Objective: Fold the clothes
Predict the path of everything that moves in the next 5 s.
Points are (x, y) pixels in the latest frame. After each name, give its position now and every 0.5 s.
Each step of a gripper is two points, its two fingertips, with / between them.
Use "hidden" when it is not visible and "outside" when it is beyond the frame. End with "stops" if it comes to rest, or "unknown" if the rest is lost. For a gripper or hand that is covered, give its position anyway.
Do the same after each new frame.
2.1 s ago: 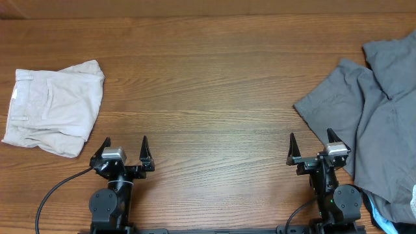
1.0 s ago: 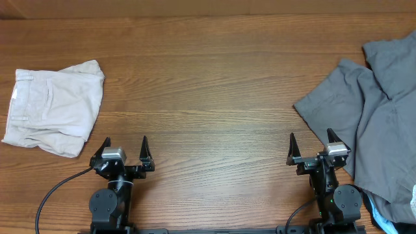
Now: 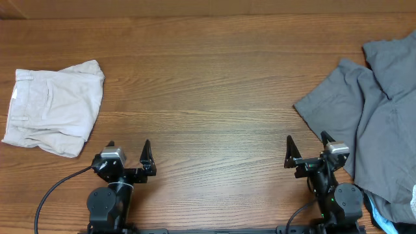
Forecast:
gray shorts: (384, 120) (384, 120) (384, 120) (384, 120) (343, 101) (296, 80) (285, 79) (285, 79) (285, 79) (285, 79) (271, 90)
robot's left gripper: (114, 142)/(147, 141) (108, 140)/(143, 136) (125, 142)/(157, 137) (128, 141)/(158, 135) (128, 139)/(158, 133) (130, 138)/(160, 132) (180, 128)/(206, 127) (229, 138)/(246, 135) (229, 147)/(247, 139) (226, 142)/(232, 139) (214, 148)/(214, 148)
robot's right gripper: (289, 136)/(322, 132) (296, 122)/(331, 121) (289, 107)/(320, 111) (299, 112)/(311, 114) (285, 80)/(286, 80) (240, 47)/(274, 42) (308, 61)/(347, 69) (305, 69)/(344, 77) (305, 71)/(344, 79) stops

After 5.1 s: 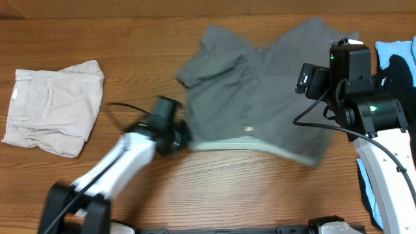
gray shorts: (268, 92) (203, 104) (203, 104) (203, 104) (205, 104) (216, 100) (233, 96) (235, 95) (238, 93) (226, 102) (209, 118)
robot's left gripper: (192, 142)/(192, 142) (110, 116)/(127, 104) (163, 143)/(181, 137) (166, 152)/(183, 146) (166, 151)/(184, 144) (169, 137)/(187, 131) (171, 121)/(183, 116) (184, 105)/(196, 99) (200, 91)/(207, 87) (196, 112)/(196, 112) (150, 135)/(150, 135)
robot's right gripper: (305, 74)/(344, 82) (295, 76)/(332, 81) (237, 48)/(263, 43) (199, 45)/(220, 35) (202, 47)/(205, 46) (261, 31)/(262, 31) (266, 38)/(284, 41) (314, 20)/(337, 27) (315, 22)/(339, 29) (328, 42)/(352, 50) (294, 60)/(318, 66)

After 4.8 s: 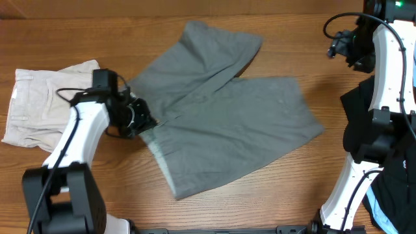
gray shorts: (213, 112) (203, 127) (201, 127) (201, 126) (208, 118) (224, 102) (221, 99) (214, 99) stops
robot's left gripper: (156, 124)/(156, 124) (138, 152)/(138, 152) (130, 146)/(131, 146) (132, 150)/(132, 150) (141, 127)/(141, 127) (160, 96)/(160, 96) (159, 93)/(159, 93) (129, 108)/(150, 100) (125, 123)/(154, 110) (142, 161)/(171, 143) (145, 185)/(168, 163)
robot's right gripper: (328, 58)/(352, 68) (279, 82)/(302, 87) (265, 81)/(285, 85) (238, 77)/(245, 76) (262, 69)/(262, 69) (294, 66)/(294, 66) (300, 62)/(305, 66) (331, 64)/(343, 73) (339, 78)/(354, 89) (322, 131)/(335, 146) (300, 152)/(308, 171)

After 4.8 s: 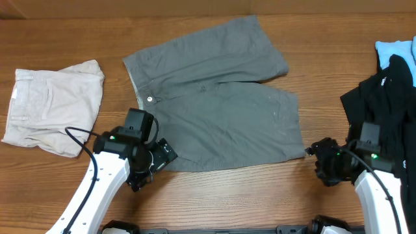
gray shorts: (214, 99) (214, 99) (214, 99) (212, 100) (211, 101) (209, 101) (213, 94) (209, 86) (207, 82) (204, 80) (202, 81)
robot's left gripper: (146, 181)/(172, 159) (145, 177)/(162, 156) (145, 181)/(159, 159) (145, 174)/(153, 161) (148, 167)/(149, 166) (145, 175)/(145, 175) (143, 158)/(143, 158) (124, 122)/(124, 122) (122, 104)/(122, 104) (115, 96)/(115, 96) (113, 90)/(117, 81)
robot's right gripper: (307, 151)/(317, 169) (298, 152)/(306, 171) (295, 150)/(303, 169) (296, 151)/(303, 169) (298, 153)/(300, 160) (317, 135)/(317, 135) (325, 83)/(325, 83) (286, 32)/(286, 32) (268, 21)/(268, 21) (258, 18)/(258, 18) (250, 11)/(260, 12)

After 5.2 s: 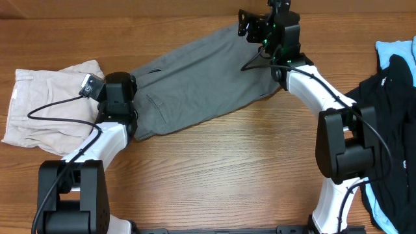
gray shorts: (202, 81) (202, 81) (202, 81) (202, 81) (201, 81) (200, 81) (211, 87) (226, 95) (230, 95) (234, 94) (235, 103)
robot's left gripper: (109, 96)/(118, 78) (117, 92)/(128, 82) (137, 120)/(150, 111) (144, 129)/(156, 120) (144, 128)/(156, 120) (144, 128)/(157, 120) (144, 128)/(156, 120) (138, 117)/(157, 106) (139, 118)/(162, 105) (166, 107)/(168, 106) (165, 117)/(165, 117)
robot's right gripper: (241, 13)/(267, 16) (249, 39)/(275, 45) (280, 65)/(304, 77) (263, 75)/(284, 84) (262, 72)/(282, 82) (264, 69)/(282, 80) (279, 90)/(279, 90) (300, 105)/(314, 114) (304, 92)/(325, 106) (299, 87)/(317, 97) (271, 93)/(275, 94)

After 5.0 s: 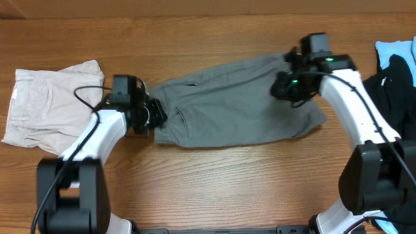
gray shorts: (235, 103) (214, 105) (214, 107) (224, 112) (231, 112) (242, 112) (243, 114) (243, 115) (244, 115) (247, 117) (251, 114)
robot's left gripper: (165, 117)/(165, 117) (154, 89)/(154, 88) (158, 89)/(159, 89) (180, 95)/(180, 95) (189, 88)/(189, 88) (234, 99)/(237, 99) (235, 84)/(251, 87) (206, 64)/(224, 64) (207, 77)/(224, 77) (209, 103)/(213, 102) (213, 125)/(217, 124)
robot's right gripper: (271, 93)/(275, 94) (226, 118)/(229, 118) (200, 131)/(203, 131) (215, 124)/(223, 123) (271, 113)/(280, 115) (270, 124)/(279, 126) (269, 126)/(283, 130) (270, 94)/(289, 98) (252, 132)/(269, 134) (263, 144)/(285, 148) (274, 118)/(301, 121)

